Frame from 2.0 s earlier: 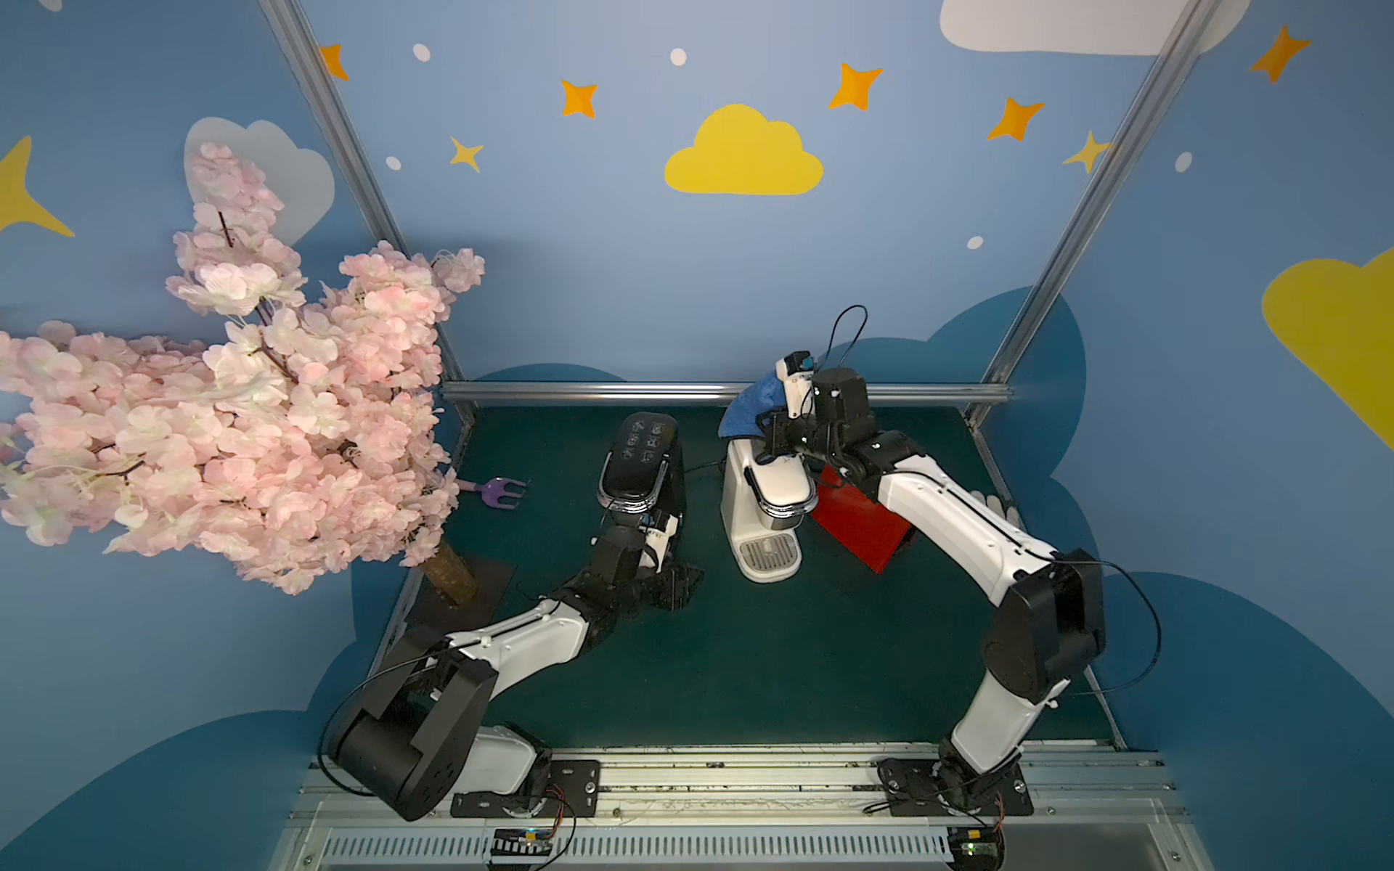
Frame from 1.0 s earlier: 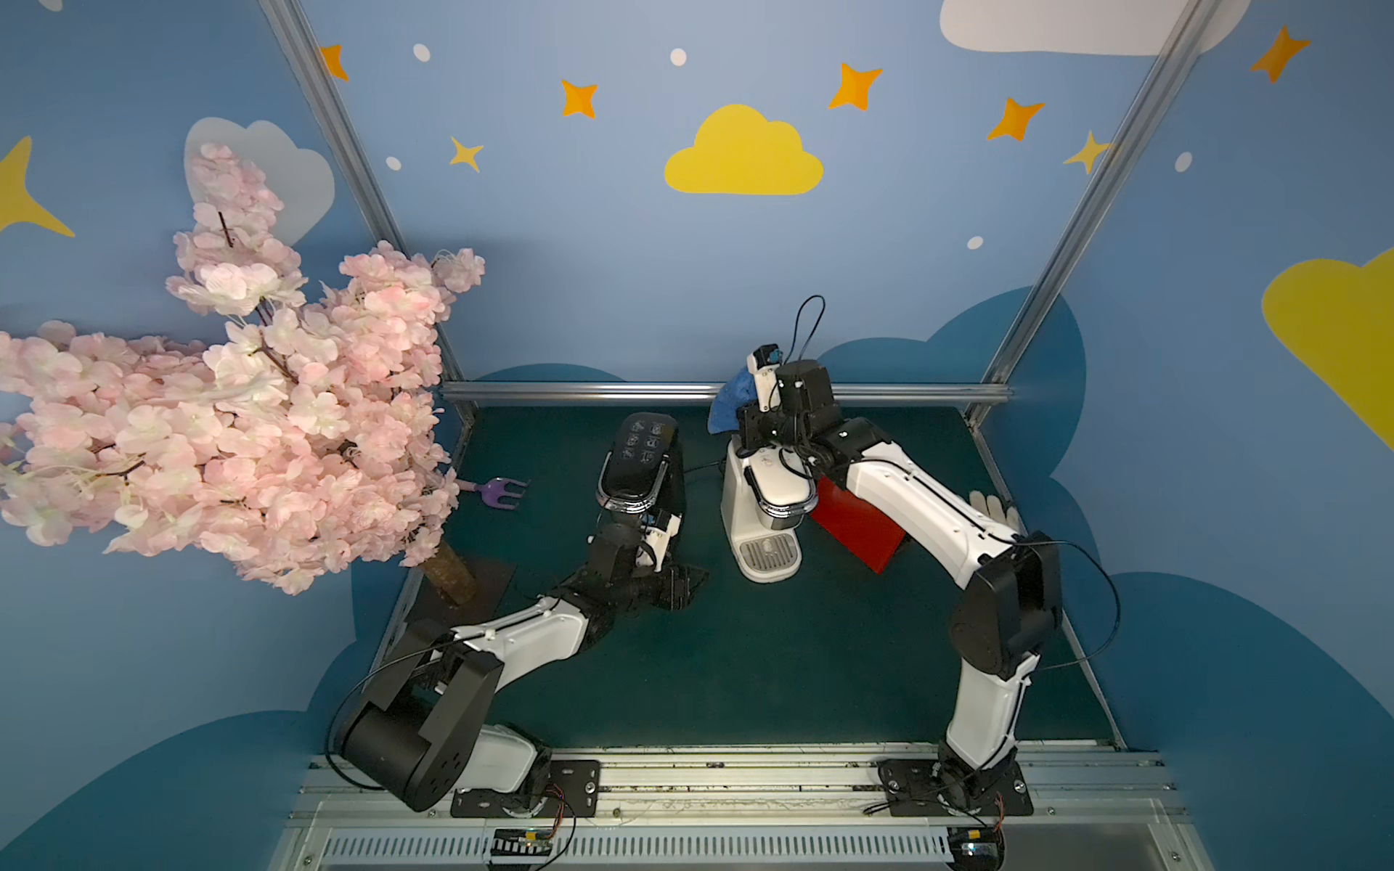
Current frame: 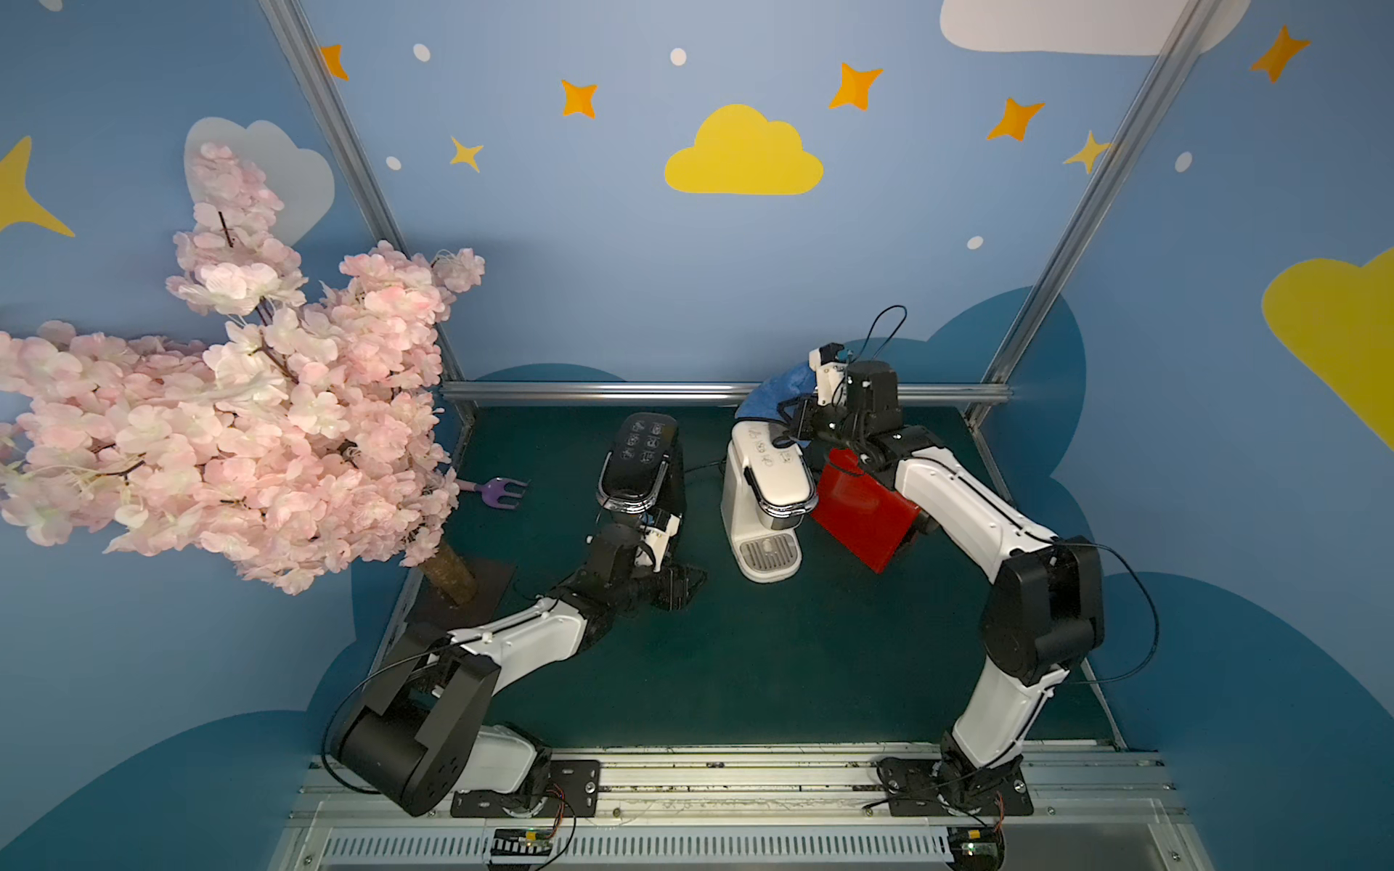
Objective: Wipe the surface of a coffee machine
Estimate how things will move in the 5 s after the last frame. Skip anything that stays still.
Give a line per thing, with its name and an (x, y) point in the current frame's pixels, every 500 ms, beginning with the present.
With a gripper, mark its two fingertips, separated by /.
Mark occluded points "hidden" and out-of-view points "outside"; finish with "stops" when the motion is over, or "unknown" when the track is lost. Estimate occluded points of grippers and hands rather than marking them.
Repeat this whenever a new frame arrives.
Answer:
blue and gray cloth: (773, 401) (773, 403) (775, 403) (788, 418) (819, 483) (788, 518) (798, 513) (804, 509) (795, 518) (787, 554) (785, 569)
right gripper: (778, 403)/(778, 416) (775, 403)/(775, 416) (775, 403)/(775, 416) (791, 422)/(791, 435) (815, 481)/(815, 494) (788, 507)/(788, 520) (795, 504)/(795, 517) (797, 500)/(797, 513) (788, 507)/(788, 521) (779, 545)/(780, 557) (781, 559)/(782, 571)

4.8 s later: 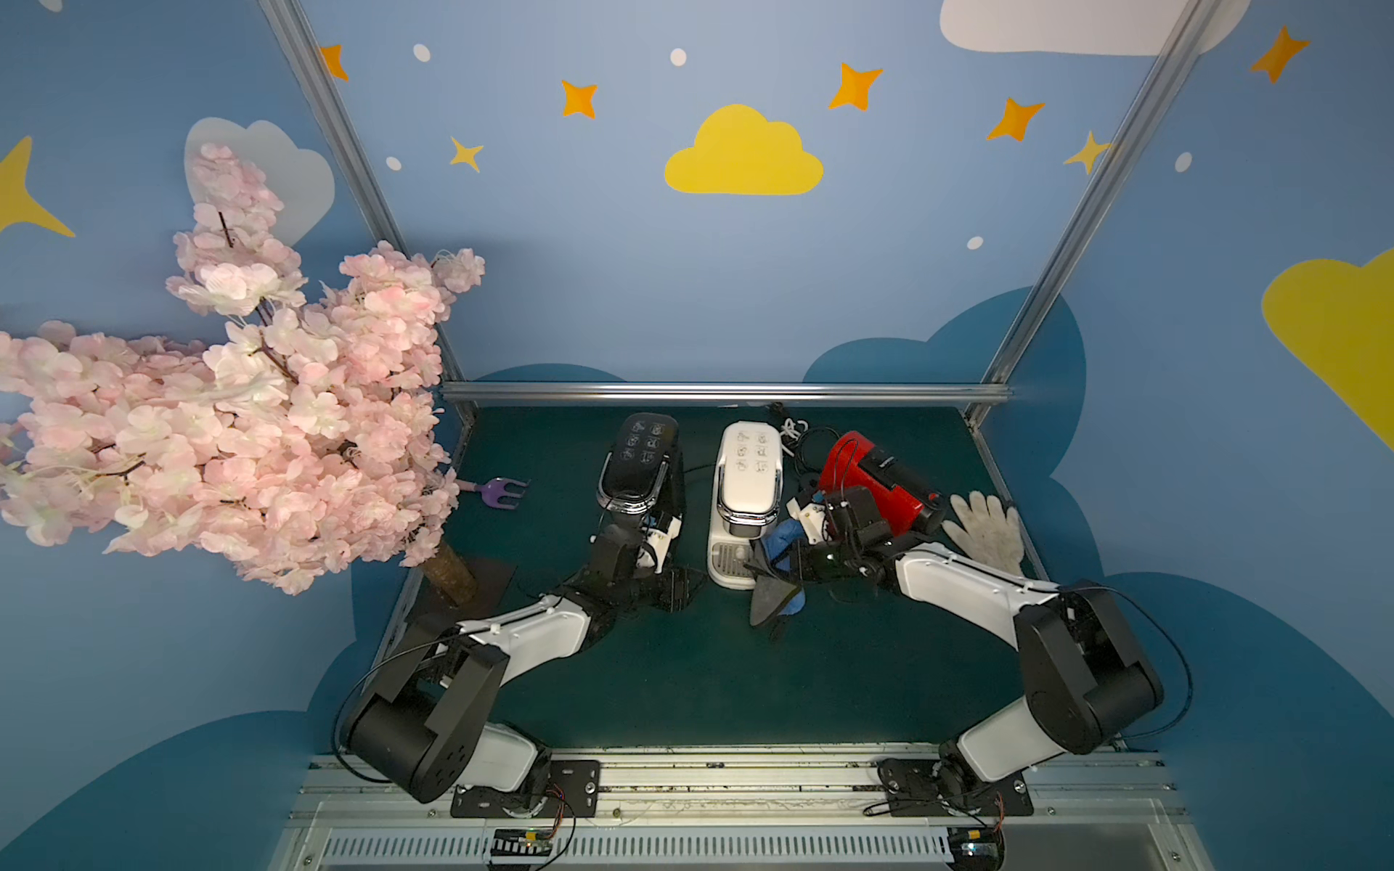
blue and gray cloth: (778, 571) (797, 566) (810, 582) (823, 582) (845, 550) (806, 499) (761, 462) (745, 477) (730, 492) stops
white coffee machine: (745, 501) (745, 501) (767, 501) (780, 503) stops
left gripper: (706, 573)/(697, 592) (734, 581)/(730, 597) (759, 572)/(755, 588) (768, 574)/(762, 591) (750, 577)/(741, 594) (726, 582)/(716, 600) (705, 586)/(694, 605) (700, 585)/(689, 604) (695, 584)/(684, 603) stops
right gripper: (773, 560)/(775, 571) (793, 557)/(793, 571) (804, 574)/(804, 587) (818, 575)/(818, 588) (844, 550)/(842, 564) (807, 498)/(805, 511) (762, 456)/(760, 469) (739, 474)/(736, 486) (717, 492)/(712, 503) stops

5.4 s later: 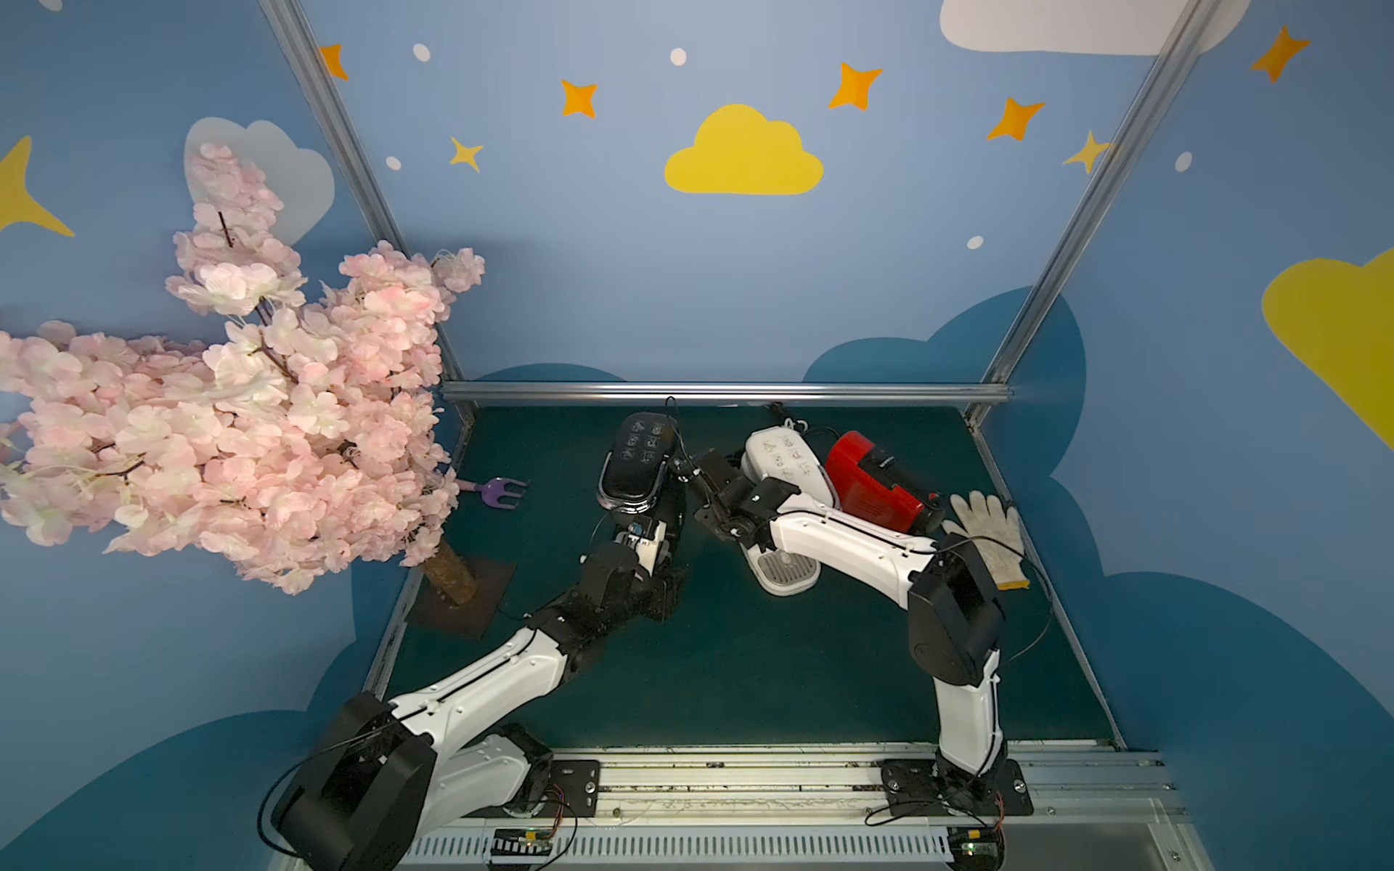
blue and gray cloth: hidden hidden hidden hidden hidden hidden hidden (756, 479) (791, 487) (824, 528) (839, 566)
right gripper: (704, 505)/(697, 516) (712, 531)/(706, 542) (715, 534)/(708, 545) (718, 526)/(712, 537) (722, 506)/(716, 517) (719, 534)/(712, 545) (734, 508)/(729, 520) (749, 482)/(745, 495) (790, 492)/(786, 505) (821, 528)/(818, 541) (833, 557)/(831, 570)

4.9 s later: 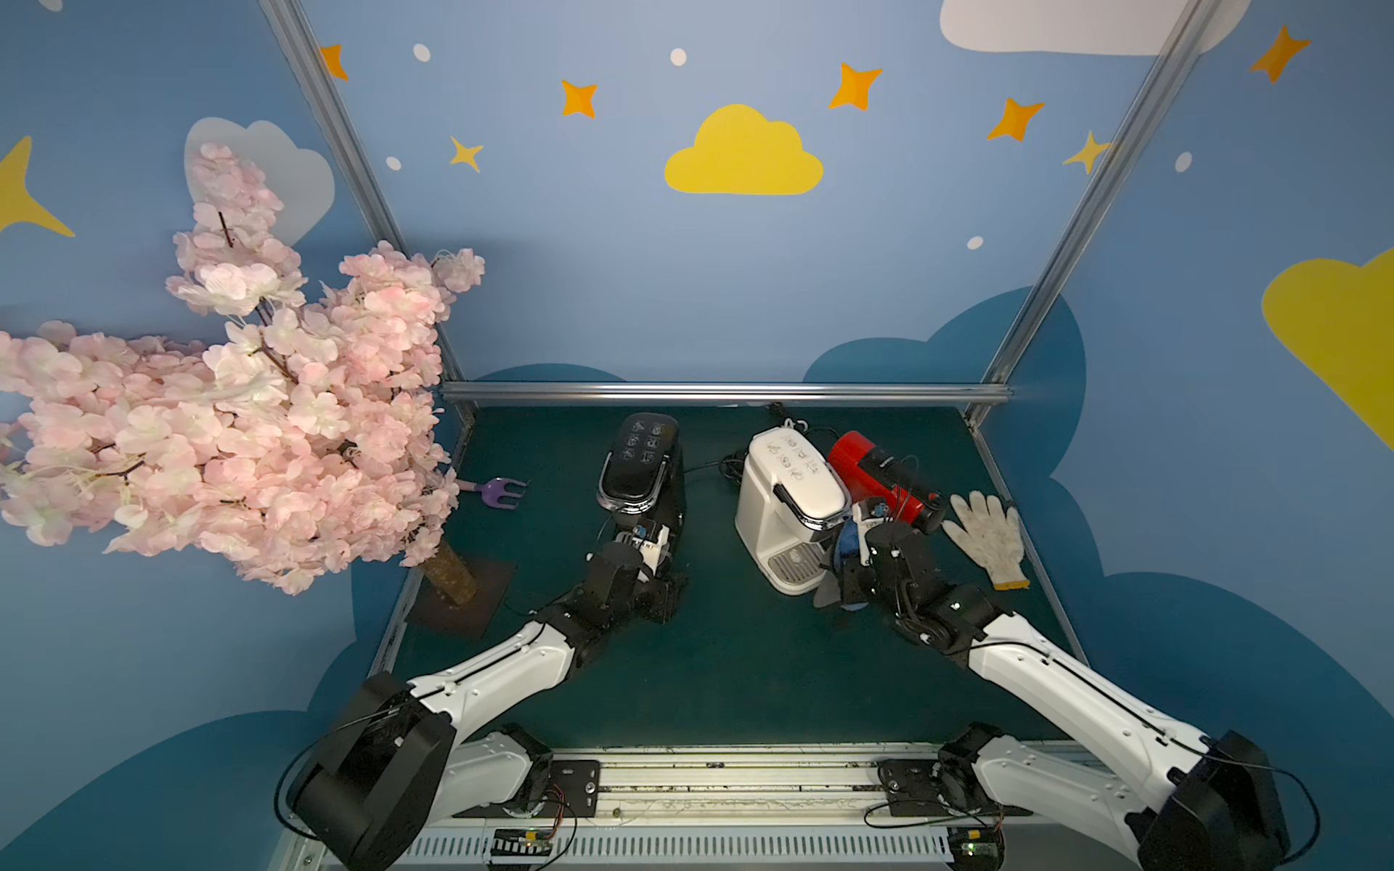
blue and gray cloth: (845, 566) (824, 566) (804, 567) (786, 576) (815, 564) (795, 571) (797, 571) (813, 567) (784, 566) (791, 573) (859, 552)
left gripper: (686, 579)/(675, 599) (686, 579)/(675, 599) (686, 579)/(675, 599) (686, 579)/(675, 599) (686, 579)/(675, 599) (686, 579)/(675, 599) (686, 579)/(675, 599) (686, 579)/(675, 599) (686, 579)/(675, 599) (682, 579)/(671, 598) (654, 573)/(647, 592)
right gripper: (839, 557)/(836, 571) (819, 555)/(816, 568) (798, 554)/(796, 567) (783, 561)/(781, 574) (822, 553)/(819, 566) (797, 555)/(795, 568) (801, 554)/(798, 567) (821, 555)/(819, 568) (790, 552)/(788, 565) (795, 561)/(792, 574) (855, 545)/(850, 558)

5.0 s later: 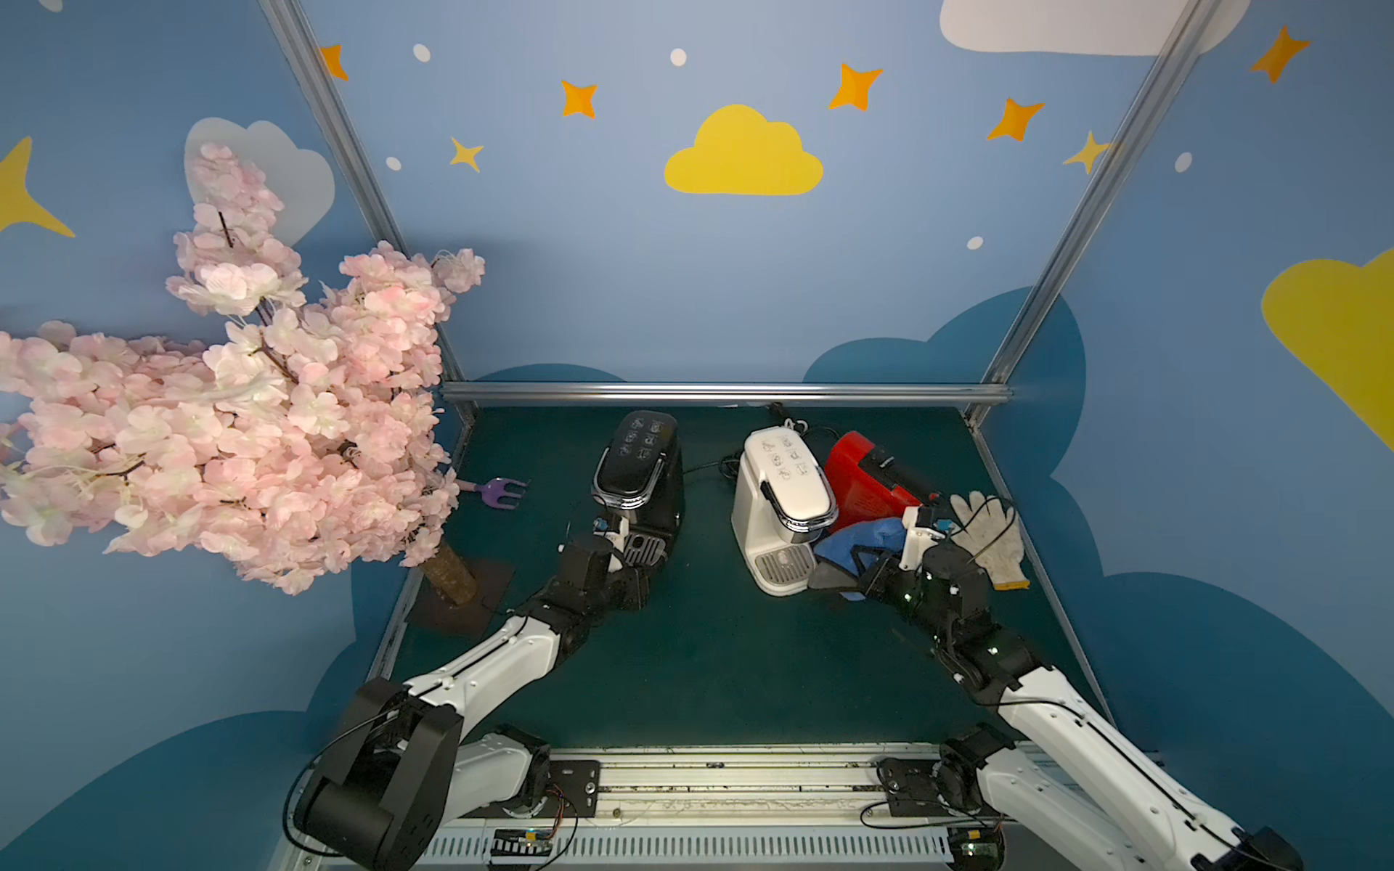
blue and gray cloth: (858, 553) (869, 531) (730, 479) (640, 457) (622, 448) (645, 420) (647, 420) (677, 438) (678, 473) (679, 508) (676, 550)
left gripper: (656, 573)/(649, 592) (632, 575)/(625, 594) stops
right gripper: (854, 547)/(850, 560) (865, 523)/(863, 536) (728, 477)/(725, 490) (636, 453)/(638, 466) (621, 442)/(626, 455) (649, 412)/(651, 425) (656, 412)/(658, 425) (682, 433)/(682, 446) (677, 467)/(679, 479) (673, 500)/(676, 512) (668, 540)/(673, 552)

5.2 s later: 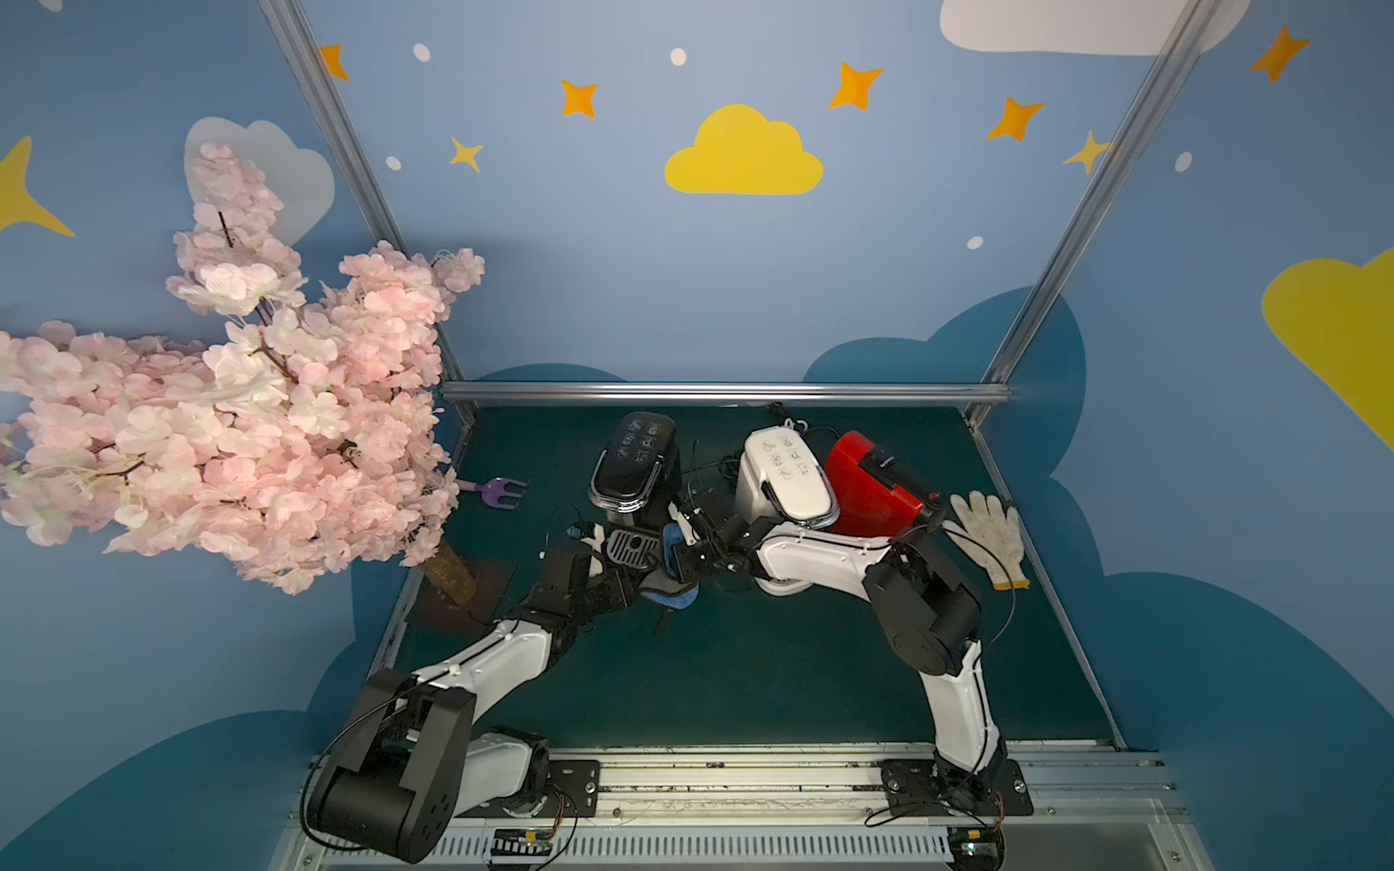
blue and gray cloth: (673, 568) (697, 555) (725, 587) (732, 600) (717, 582) (694, 561) (683, 545) (681, 537) (684, 546) (687, 550) (682, 538)
black coffee machine: (636, 486) (636, 486) (641, 486) (662, 486) (677, 486) stops
left gripper: (636, 579)/(630, 597) (623, 575)/(619, 594) (623, 557)/(622, 573) (657, 555)/(656, 570) (664, 554)/(663, 572) (654, 566)/(651, 584) (652, 580)/(647, 599) stops
right gripper: (666, 557)/(671, 571) (693, 547)/(695, 560) (721, 578)/(724, 591) (730, 589)/(732, 602) (716, 571)/(717, 584) (693, 550)/(692, 563) (683, 537)/(680, 550) (685, 533)/(680, 545) (690, 543)/(684, 555) (691, 544)/(687, 557) (686, 531)/(682, 544)

